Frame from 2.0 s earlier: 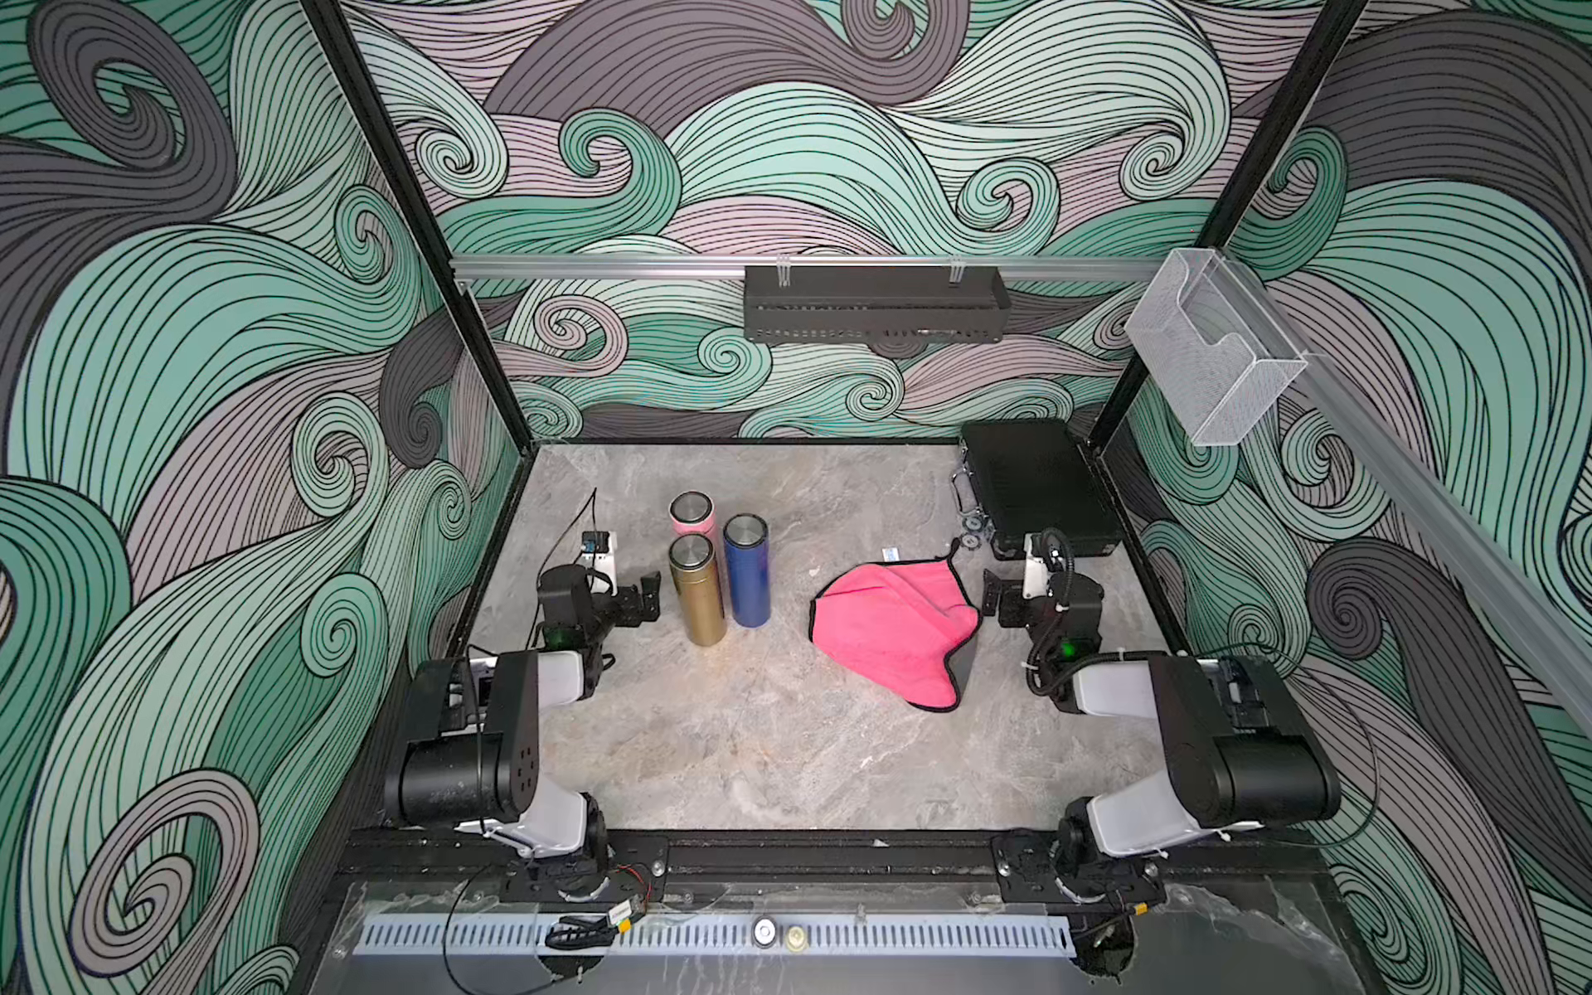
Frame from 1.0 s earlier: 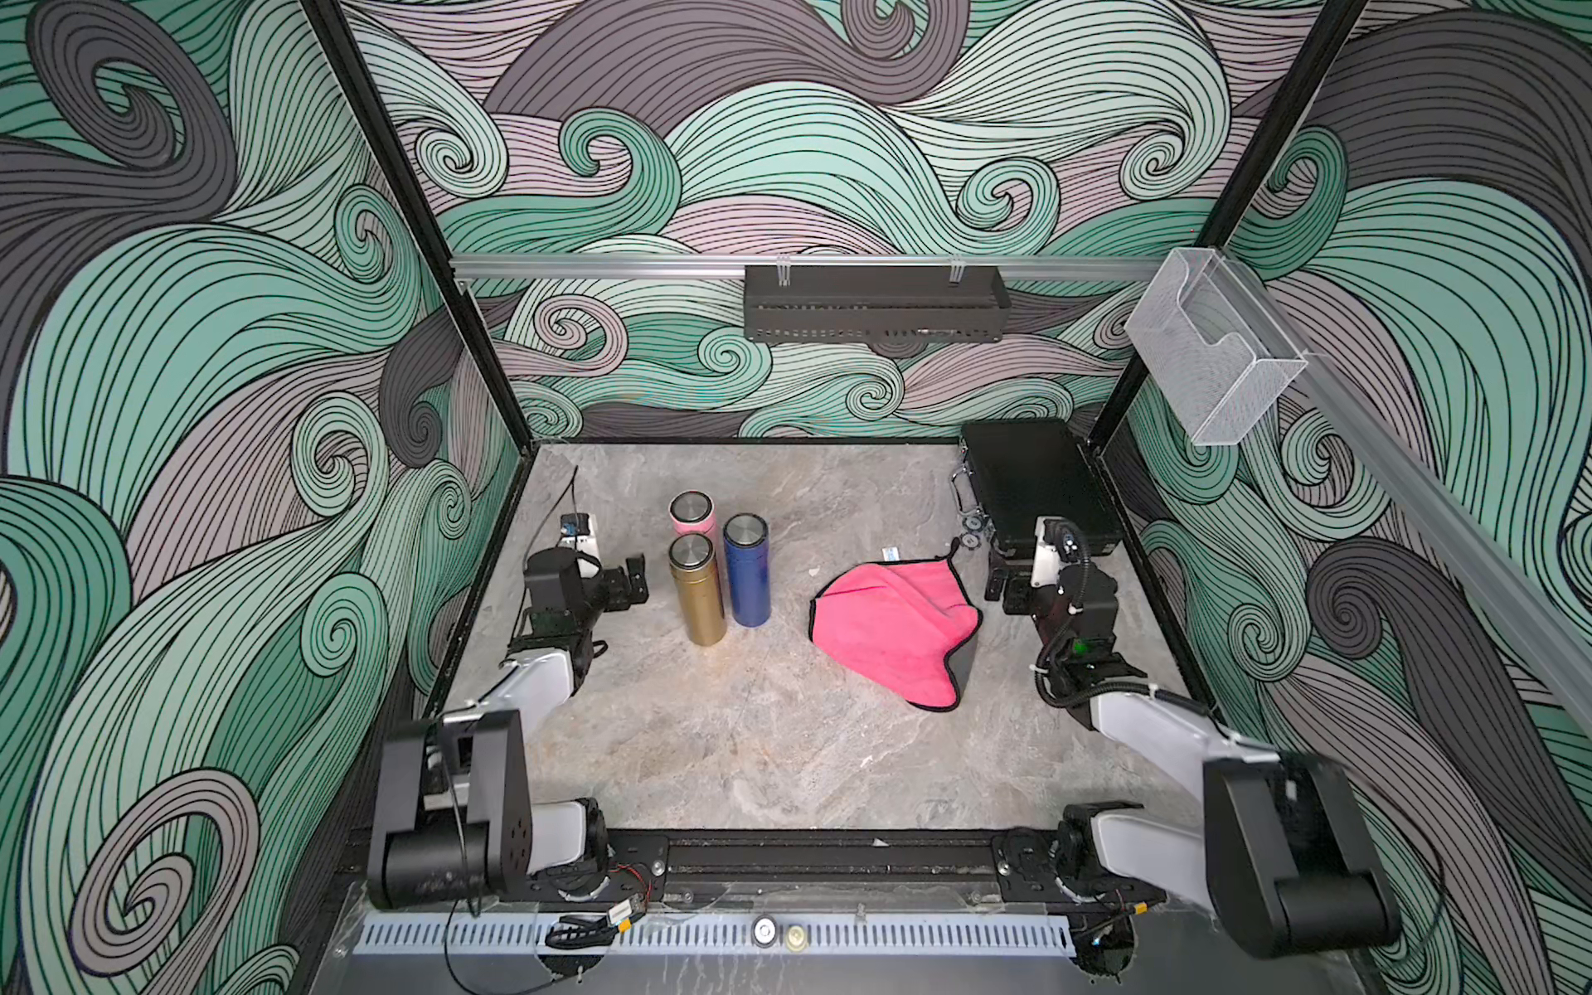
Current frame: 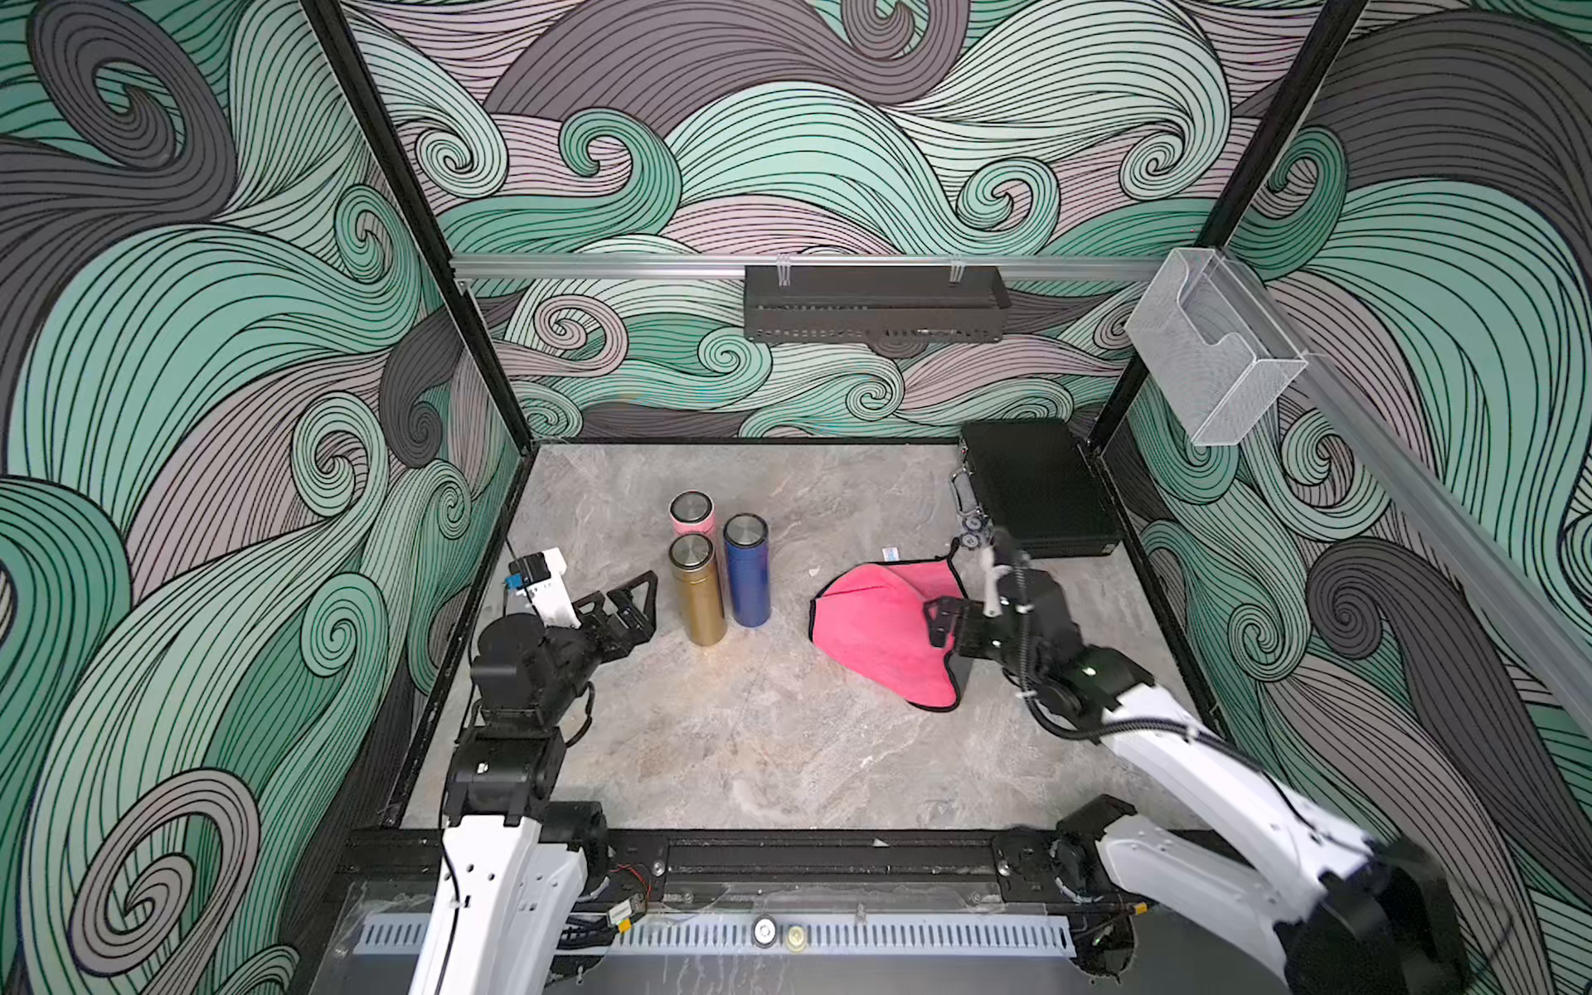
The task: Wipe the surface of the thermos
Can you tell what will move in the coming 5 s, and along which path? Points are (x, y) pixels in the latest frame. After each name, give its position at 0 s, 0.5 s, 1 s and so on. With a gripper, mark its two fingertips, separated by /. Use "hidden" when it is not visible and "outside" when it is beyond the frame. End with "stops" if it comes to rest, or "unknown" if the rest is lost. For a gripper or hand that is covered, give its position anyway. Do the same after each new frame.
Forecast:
pink cloth: (895, 627) (895, 627) (885, 628) (869, 632) (874, 623) (928, 615) (943, 627) stops
robot's left gripper: (604, 596)/(653, 577) (613, 620)/(669, 608) (605, 622)/(662, 608) (604, 622)/(661, 609) (642, 622)/(692, 616) (728, 625)/(780, 641) (730, 591)/(789, 598) (727, 556)/(790, 552) (718, 562)/(781, 558) (719, 552)/(778, 547) (732, 545)/(781, 540)
robot's right gripper: (928, 606)/(985, 614) (883, 591)/(940, 593) (858, 607)/(909, 607) (838, 621)/(891, 608) (864, 613)/(866, 613) (916, 587)/(918, 587) (932, 596)/(934, 597) (934, 598)/(936, 598) stops

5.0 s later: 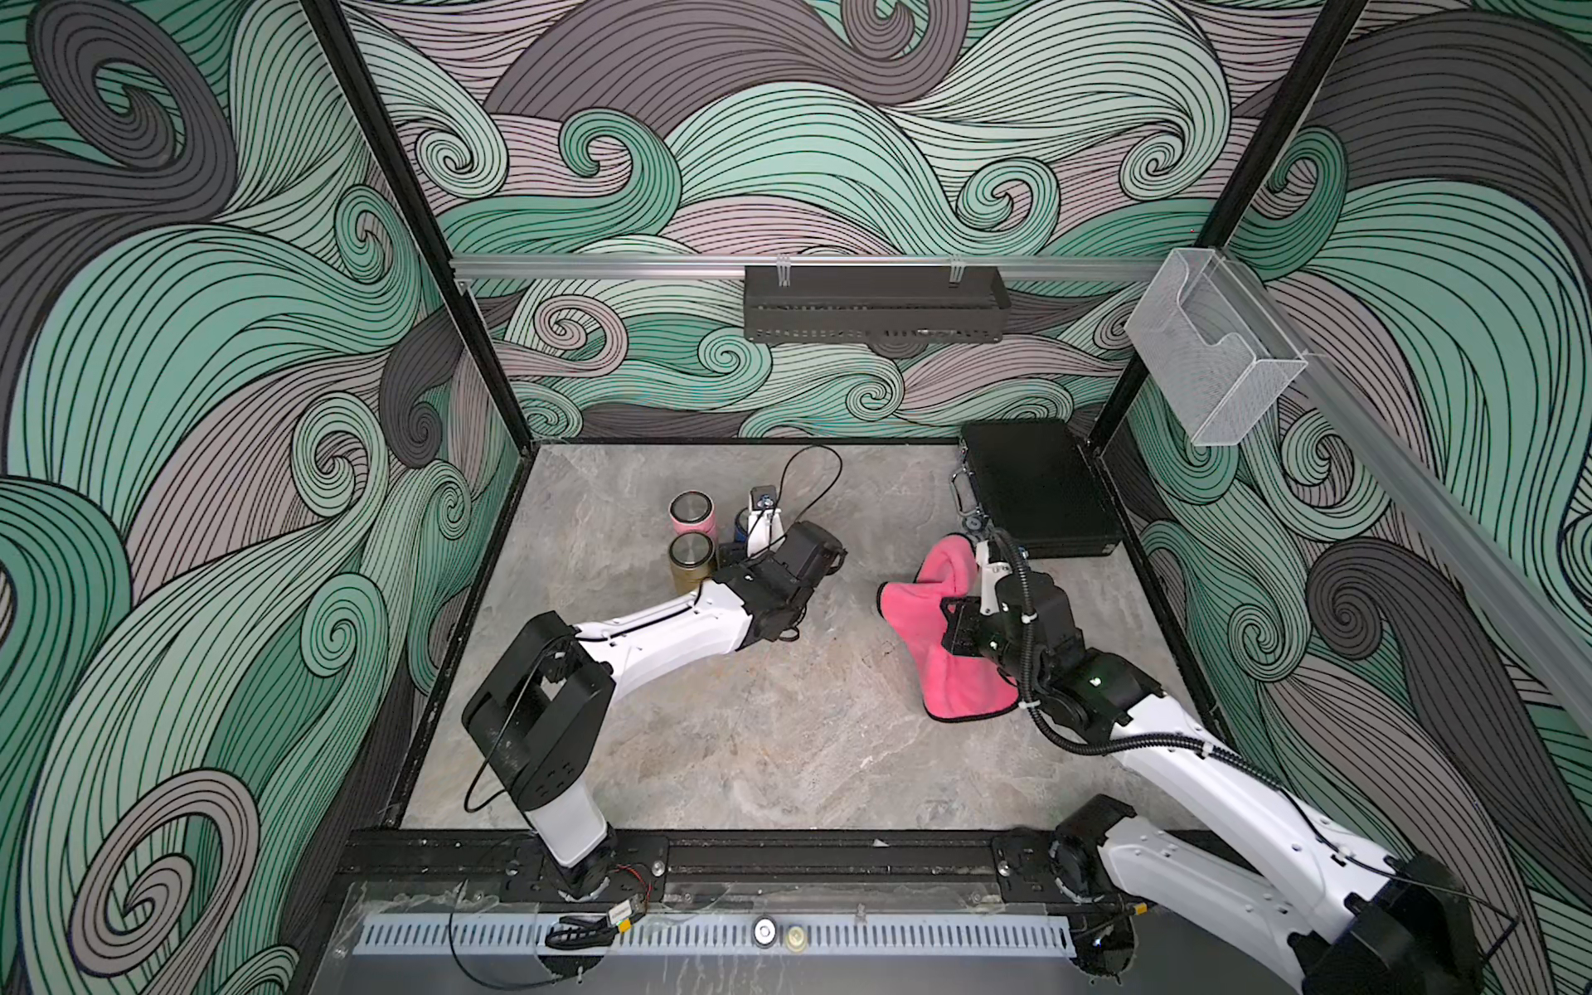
blue thermos: (751, 570) (749, 570) hidden (751, 570) (751, 568) (803, 590) (843, 597) stops
pink cloth: (953, 632) (960, 634) (963, 637) (963, 637) (961, 637) (927, 615) (900, 598) (894, 613) (893, 620) (893, 612) (893, 604)
robot's left gripper: (732, 545)/(781, 540) (721, 540)/(783, 535) (718, 537)/(780, 531) (724, 530)/(779, 524) (731, 532)/(771, 529) (781, 538)/(822, 542) (826, 543)/(865, 556) stops
robot's right gripper: (945, 602)/(947, 602) (955, 606)/(957, 606) (959, 608)/(961, 608) (959, 608)/(961, 608) (957, 609)/(959, 609) (939, 585)/(941, 585) (886, 554)/(888, 555) (874, 573)/(875, 574) (872, 586)/(873, 586) (866, 587)/(868, 587) (874, 566)/(875, 566)

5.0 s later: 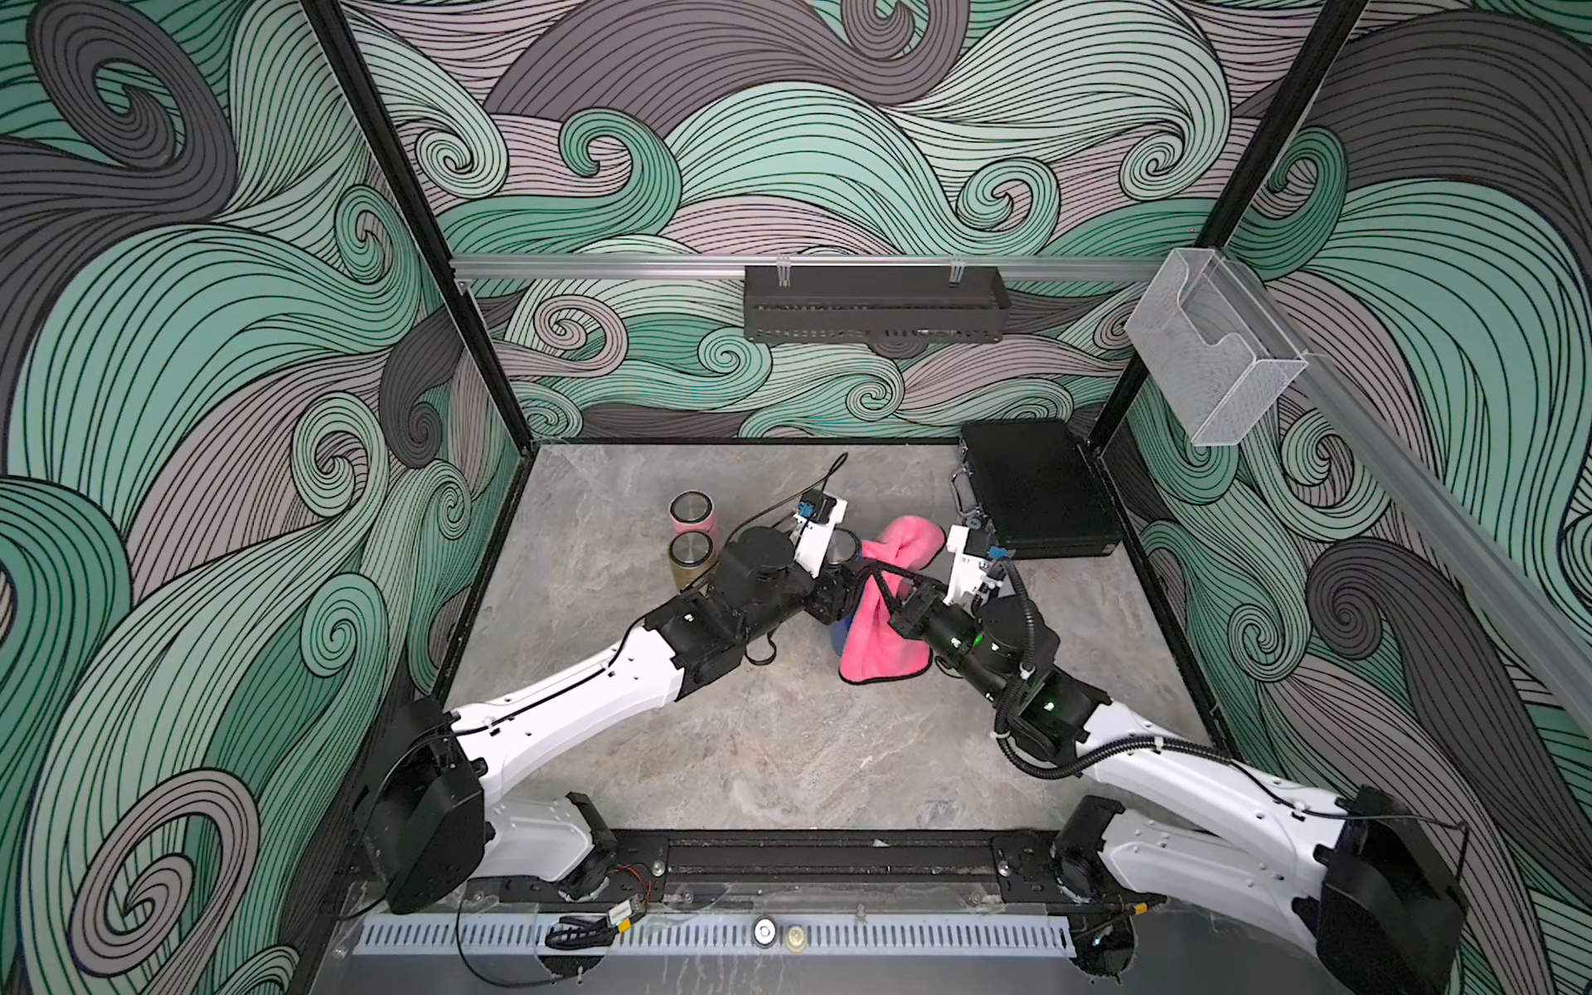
blue thermos: (846, 595) (851, 607) (856, 619) (861, 631) (861, 640) (861, 648) (848, 654) (834, 659) (832, 660) (839, 640) (842, 621)
pink cloth: (893, 604) (900, 620) (907, 635) (912, 645) (907, 638) (902, 630) (887, 618) (872, 610) (875, 619) (894, 651) (900, 655)
robot's left gripper: (835, 542)/(872, 565) (841, 547)/(875, 574) (866, 557)/(891, 595) (876, 579)/(892, 624) (879, 582)/(889, 631) (884, 616)/(877, 670) (880, 633)/(862, 686) (859, 644)/(833, 695) (858, 646)/(830, 696) (864, 607)/(854, 656) (878, 582)/(890, 629)
robot's right gripper: (874, 566)/(875, 566) (869, 603)/(871, 603) (887, 565)/(888, 566) (892, 582)/(893, 583) (889, 617)/(890, 617) (899, 568)/(900, 568) (862, 598)/(863, 599) (850, 618)/(851, 619) (859, 584)/(860, 584) (881, 588)/(883, 588) (877, 608)/(878, 609)

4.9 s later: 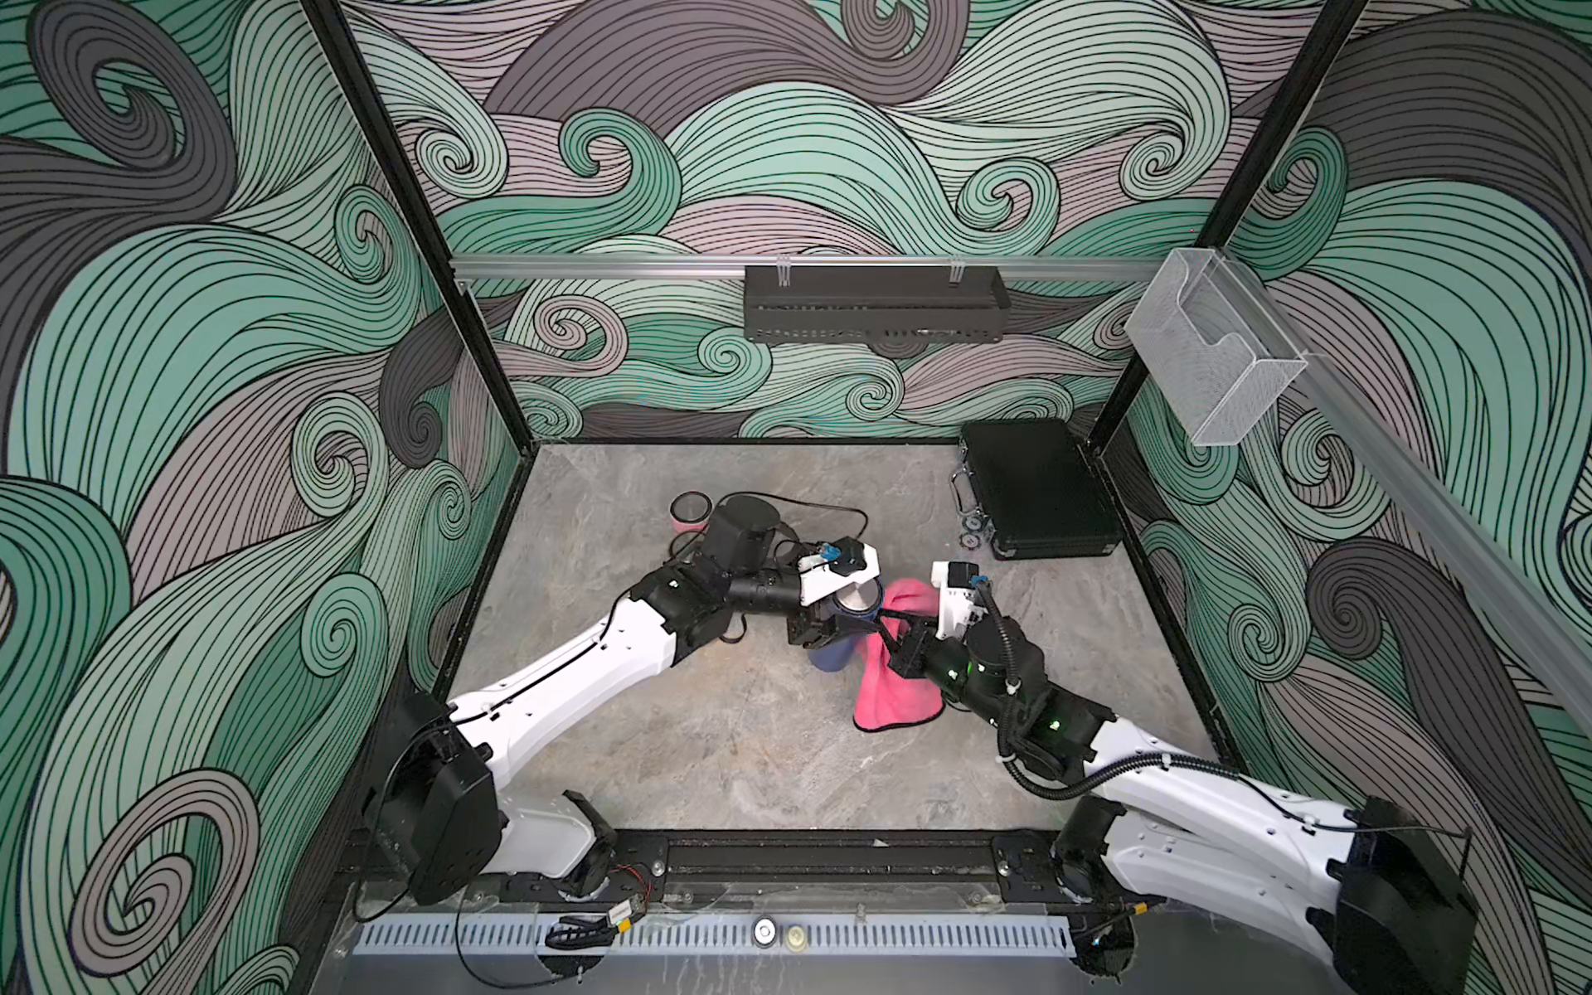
blue thermos: (843, 624) (838, 606) (832, 590) (823, 587) hidden hidden hidden (843, 565) (847, 557) (840, 563) (835, 561)
pink cloth: (900, 657) (898, 648) (895, 622) (880, 626) (854, 620) (816, 649) (828, 659) (833, 657) (823, 649) stops
robot's left gripper: (871, 580)/(878, 628) (837, 527)/(878, 547) (799, 523)/(847, 526) (786, 530)/(834, 522) (766, 540)/(811, 518) (769, 545)/(810, 519) (786, 547)/(830, 526) (816, 539)/(864, 527) (807, 541)/(851, 523) (790, 557)/(829, 530) (781, 551)/(818, 522)
robot's right gripper: (874, 612)/(875, 612) (889, 568)/(890, 568) (872, 582)/(874, 582) (855, 588)/(856, 588) (824, 574)/(825, 574) (796, 610)/(798, 608) (826, 619)/(828, 618) (825, 596)/(827, 595) (820, 590)/(822, 589) (798, 592)/(799, 591) (779, 581)/(781, 580)

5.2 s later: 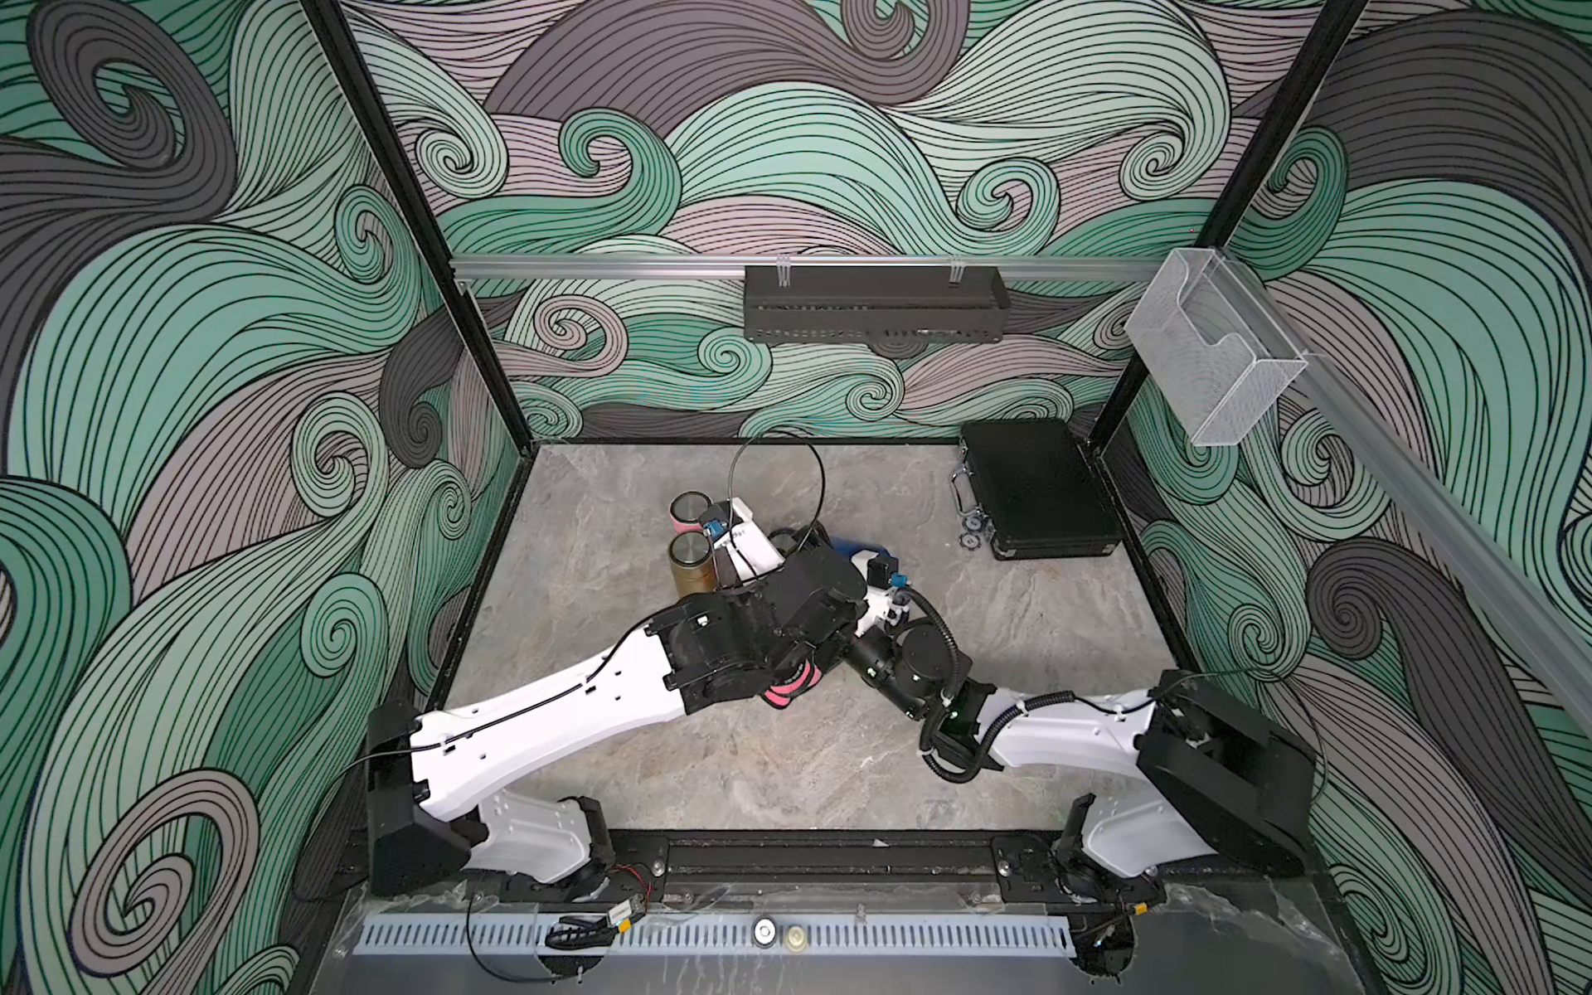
blue thermos: (833, 560) (842, 558) (865, 563) (883, 575) (891, 598) (889, 623) (873, 645) (859, 666) stops
pink cloth: (811, 644) (842, 640) (848, 647) (892, 665) (934, 646) (950, 639) (939, 651) (942, 645) (945, 632) (925, 636) (918, 641)
robot's left gripper: (780, 557)/(817, 528) (784, 550)/(824, 525) (831, 536)/(880, 538) (857, 533)/(905, 549) (855, 541)/(900, 565) (876, 574)/(912, 609) (885, 581)/(918, 620) (862, 626)/(889, 664) (868, 616)/(896, 653) (856, 642)/(887, 693) (861, 637)/(888, 688)
robot's right gripper: (796, 587)/(797, 587) (833, 589)/(835, 588) (849, 594)/(851, 594) (881, 616)/(883, 616) (940, 611)/(942, 610) (905, 591)/(906, 591) (911, 587)/(912, 587) (934, 598)/(936, 598) (933, 589)/(935, 589) (907, 595)/(909, 594) (904, 603)/(906, 602)

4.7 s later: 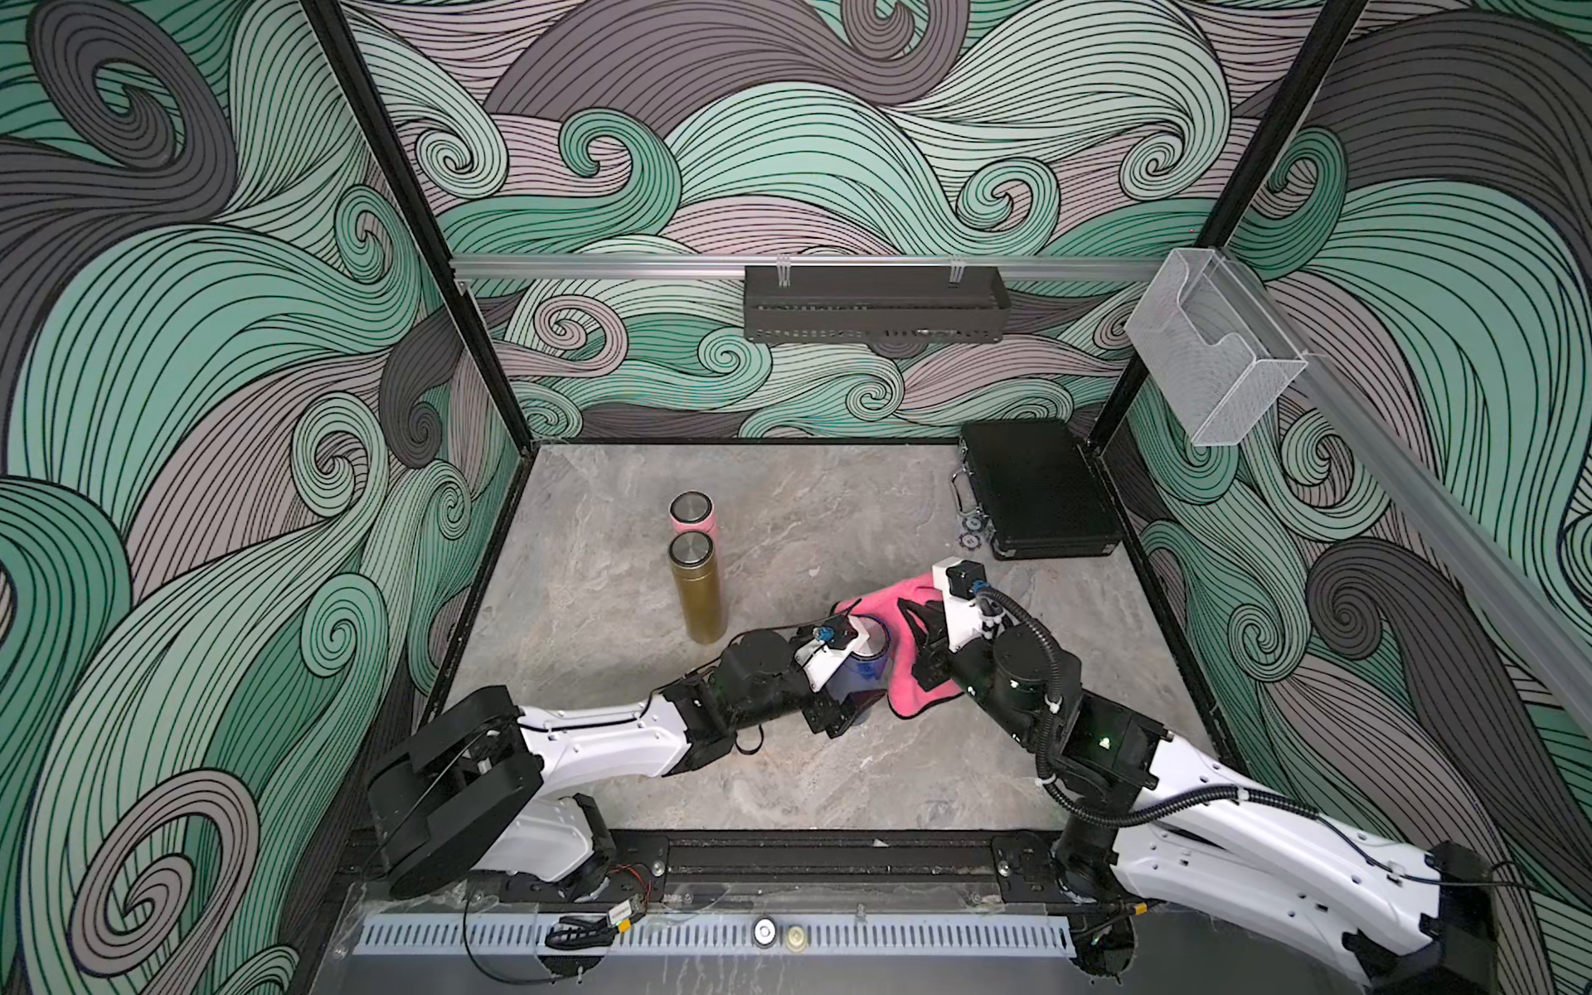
robot's left gripper: (853, 644)/(884, 694) (868, 638)/(892, 682) (872, 635)/(899, 684) (879, 637)/(899, 673) (877, 630)/(900, 669) stops
robot's right gripper: (902, 600)/(904, 599) (905, 603)/(907, 602) (888, 611)/(890, 609) (884, 623)/(886, 622) (875, 618)/(877, 617) (872, 635)/(874, 634) (889, 629)/(891, 628) (882, 616)/(884, 615) (882, 622)/(884, 621) (897, 623)/(899, 623) (905, 617)/(907, 617)

